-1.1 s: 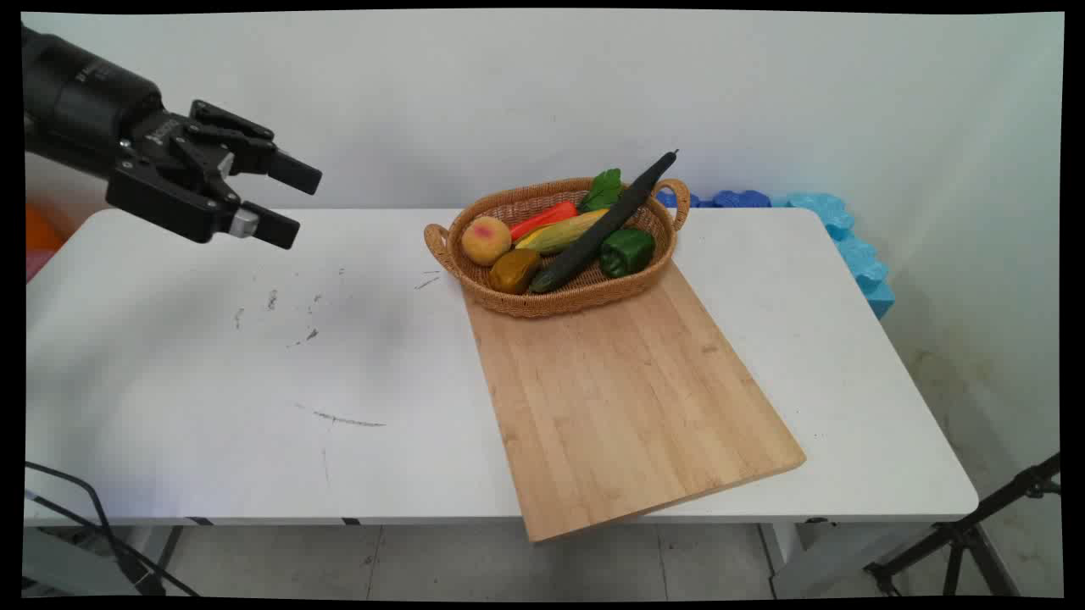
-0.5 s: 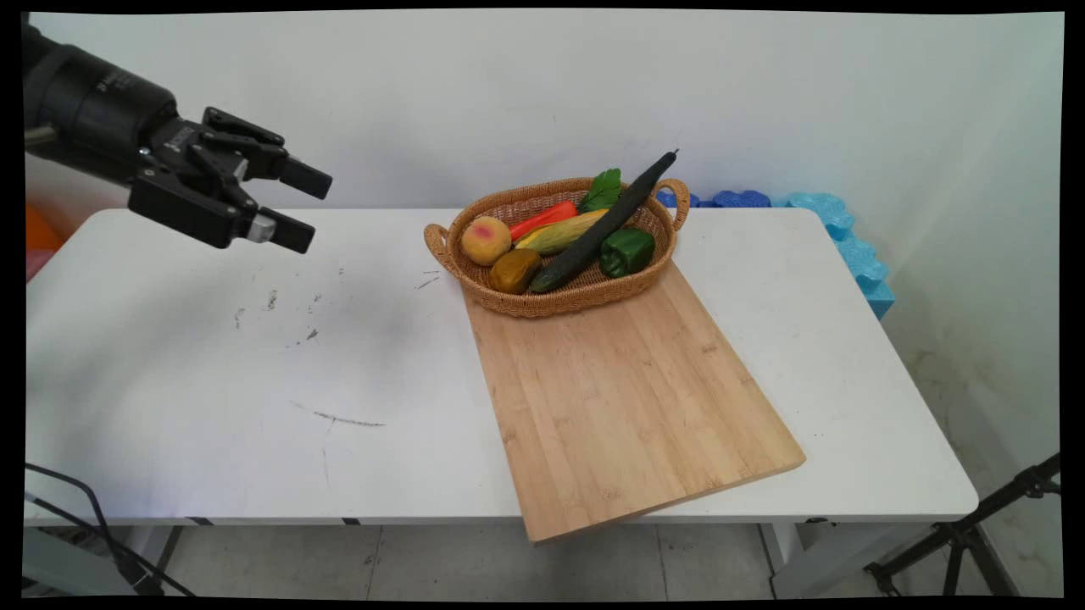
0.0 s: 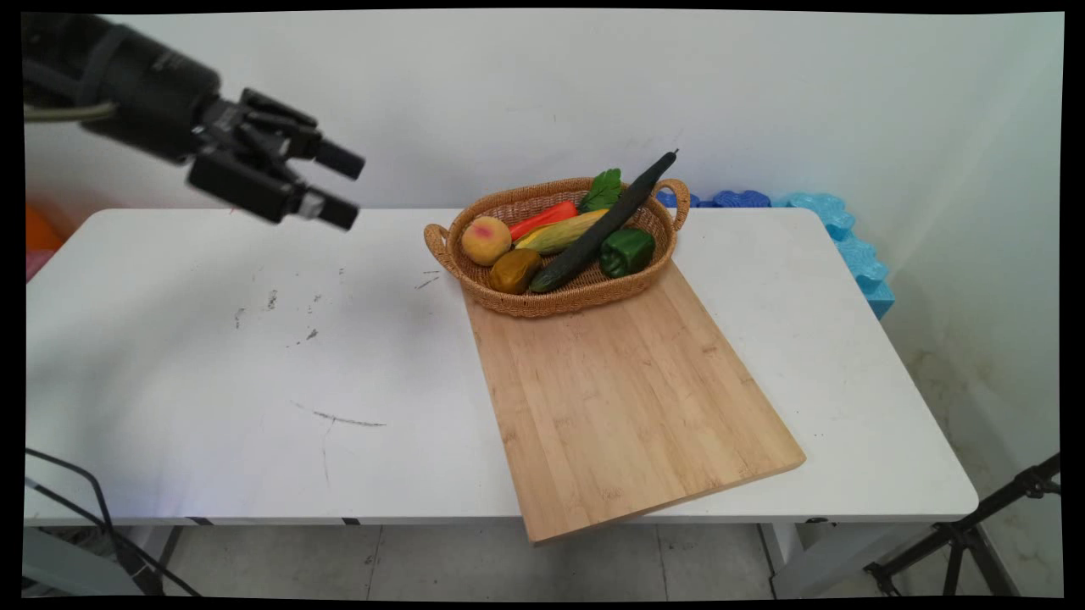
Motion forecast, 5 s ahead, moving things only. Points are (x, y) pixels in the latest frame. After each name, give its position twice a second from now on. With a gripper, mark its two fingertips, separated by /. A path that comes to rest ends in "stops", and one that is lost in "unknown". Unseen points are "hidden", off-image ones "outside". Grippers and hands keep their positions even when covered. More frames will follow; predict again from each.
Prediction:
long dark green cucumber: (605, 225) (605, 225) (605, 225) (605, 225) (605, 225) (605, 225) (605, 225) (605, 226) (604, 222) (609, 189) (621, 160)
black two-finger gripper: (359, 168)/(351, 219) (438, 169)/(432, 207) (517, 171)/(513, 195) (590, 175)/(589, 187) (595, 206)/(605, 224) (593, 226)/(612, 251) (591, 238)/(612, 266) (590, 241)/(610, 266) (591, 235)/(604, 253) (590, 198)/(599, 215) (595, 171)/(602, 188)

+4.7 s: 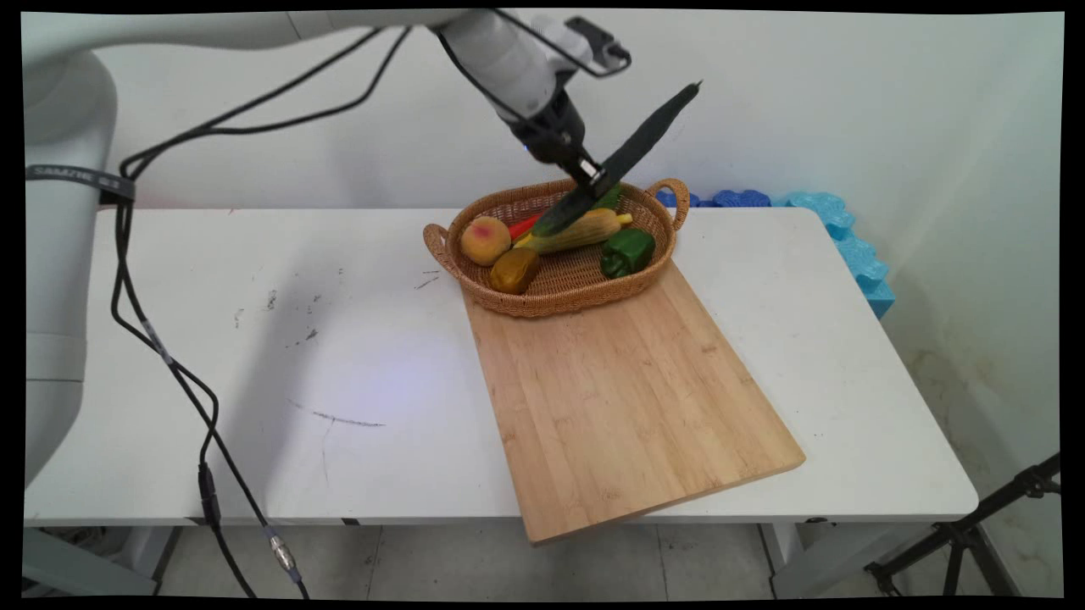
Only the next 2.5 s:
long dark green cucumber: (615, 164) (627, 156) (629, 205) (617, 278) (610, 317) (612, 330)
black two-finger gripper: (595, 175)/(602, 191) (595, 167)/(602, 184) (583, 220)/(590, 238) (569, 292)/(576, 311) (561, 330)/(570, 351) (566, 342)/(574, 362)

